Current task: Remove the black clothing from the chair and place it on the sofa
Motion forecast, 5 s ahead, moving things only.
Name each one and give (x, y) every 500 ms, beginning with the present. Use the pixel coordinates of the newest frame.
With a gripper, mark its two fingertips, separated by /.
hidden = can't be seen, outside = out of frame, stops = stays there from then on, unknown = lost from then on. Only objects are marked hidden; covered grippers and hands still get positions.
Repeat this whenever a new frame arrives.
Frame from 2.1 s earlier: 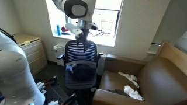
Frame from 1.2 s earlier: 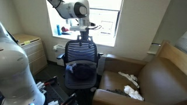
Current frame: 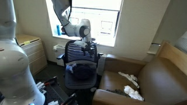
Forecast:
gripper: (91, 58)/(85, 55) (89, 57)/(83, 54) (83, 57)/(77, 54) (83, 59)/(78, 56) (83, 65)/(78, 62) (83, 65)/(78, 62) (85, 70)/(79, 68) (86, 70)/(80, 69) (84, 71)/(81, 70) (83, 73)/(83, 72) (90, 66)/(89, 66)

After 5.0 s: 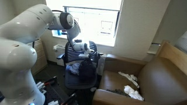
black clothing: (87, 70) (88, 68) (84, 67) (90, 67) (89, 74) (91, 78) (91, 78) (92, 78) (114, 63) (126, 61) (127, 46)
gripper: (90, 66)/(89, 66) (87, 58)/(86, 58) (83, 56)/(83, 56) (87, 56)/(87, 56) (88, 61)/(88, 61) (89, 64)/(90, 64) (90, 60)/(92, 60) (93, 58)/(94, 58) (113, 39)/(115, 39) (129, 33)/(131, 32) (135, 20)/(137, 19)

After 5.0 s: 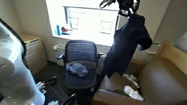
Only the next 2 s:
black clothing: (127, 46) (153, 36) (129, 60) (134, 63) (126, 88)
gripper: (135, 20)/(137, 19) (158, 10)/(160, 8) (140, 38)/(141, 37) (138, 37)/(140, 37) (131, 37)/(140, 35)

